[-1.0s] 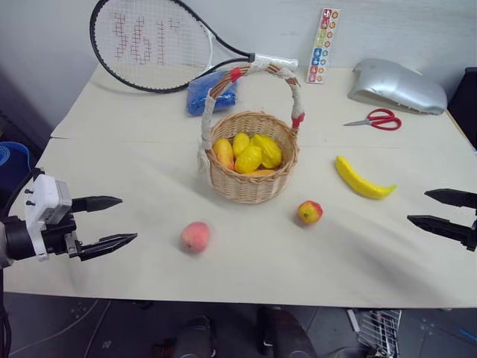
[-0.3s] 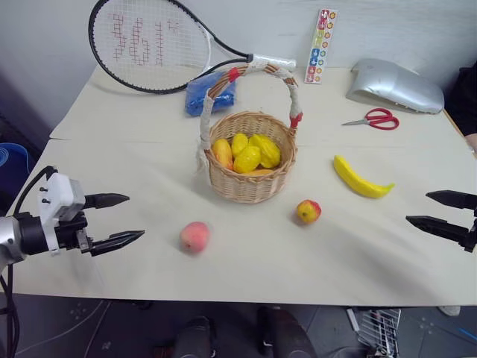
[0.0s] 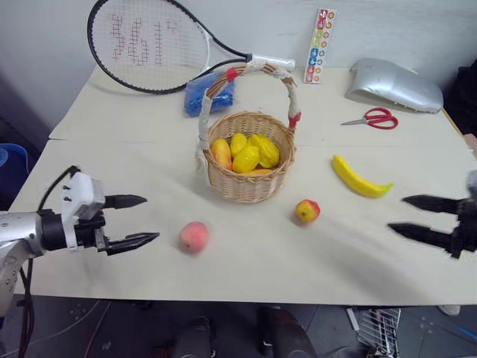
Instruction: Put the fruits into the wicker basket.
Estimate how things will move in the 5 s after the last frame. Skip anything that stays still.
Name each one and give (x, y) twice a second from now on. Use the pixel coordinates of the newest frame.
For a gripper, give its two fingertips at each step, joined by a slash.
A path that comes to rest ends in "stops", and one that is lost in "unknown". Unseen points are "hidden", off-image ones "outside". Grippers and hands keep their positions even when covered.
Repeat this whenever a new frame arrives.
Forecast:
pink peach: (193, 236) (198, 235) (204, 233) (241, 131) (240, 162) (238, 161) (239, 161) (233, 161) (236, 162) (238, 162) (230, 163)
red-yellow apple: (307, 211) (310, 211) (313, 212) (317, 213) (313, 211) (311, 211) (313, 211) (306, 184) (253, 142) (242, 141) (236, 142)
yellow banana: (359, 181) (362, 182) (365, 183) (369, 184) (364, 182) (363, 182) (365, 183) (358, 181) (363, 181) (365, 181) (356, 179)
wicker basket: (248, 143) (252, 143) (256, 143) (261, 144) (255, 143) (254, 143) (256, 143) (249, 142) (251, 141) (256, 142) (247, 142)
left gripper: (148, 200)/(160, 234) (186, 217)/(188, 251) (214, 223)/(211, 248) (243, 116)/(257, 142) (249, 130)/(269, 154) (233, 176)/(233, 217) (230, 179)/(229, 222) (215, 160)/(221, 201) (216, 147)/(227, 188) (223, 148)/(233, 190) (235, 147)/(244, 192)
right gripper: (402, 199)/(387, 225) (339, 211)/(332, 253) (330, 207)/(323, 250) (340, 187)/(324, 227) (338, 181)/(319, 217) (336, 200)/(313, 223) (320, 201)/(299, 214) (312, 176)/(293, 189) (270, 124)/(243, 141) (402, 180)/(376, 201) (382, 166)/(360, 185)

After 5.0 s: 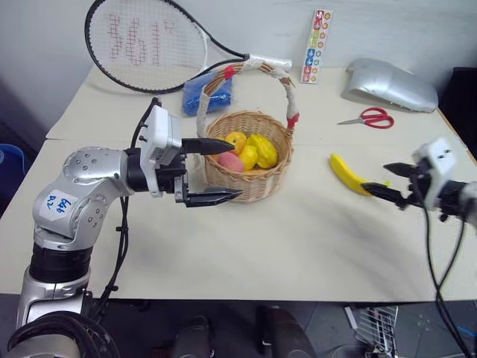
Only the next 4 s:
pink peach: (230, 163) (231, 163) (232, 162) (233, 161) (230, 160) (225, 160) (264, 162) (328, 164) (378, 169)
red-yellow apple: (236, 142) (237, 142) (237, 142) (237, 141) (235, 139) (230, 139) (271, 141) (340, 145) (397, 151)
yellow banana: (356, 179) (360, 179) (294, 148) (252, 131) (254, 147) (249, 150) (292, 156) (363, 167) (421, 178)
wicker basket: (247, 142) (249, 142) (248, 141) (249, 140) (246, 139) (241, 139) (282, 144) (350, 154) (404, 163)
left gripper: (235, 147)/(244, 192) (235, 149)/(245, 195) (228, 145)/(240, 190) (223, 142)/(236, 186) (218, 142)/(232, 186) (220, 138)/(233, 180) (226, 136)/(238, 179) (233, 137)/(243, 180) (238, 139)/(247, 181)
right gripper: (382, 166)/(360, 185) (353, 175)/(337, 186) (295, 149)/(280, 161) (262, 129)/(247, 142) (299, 123)/(283, 136) (291, 122)/(274, 131) (333, 129)/(314, 135) (404, 147)/(385, 153) (458, 171)/(437, 177)

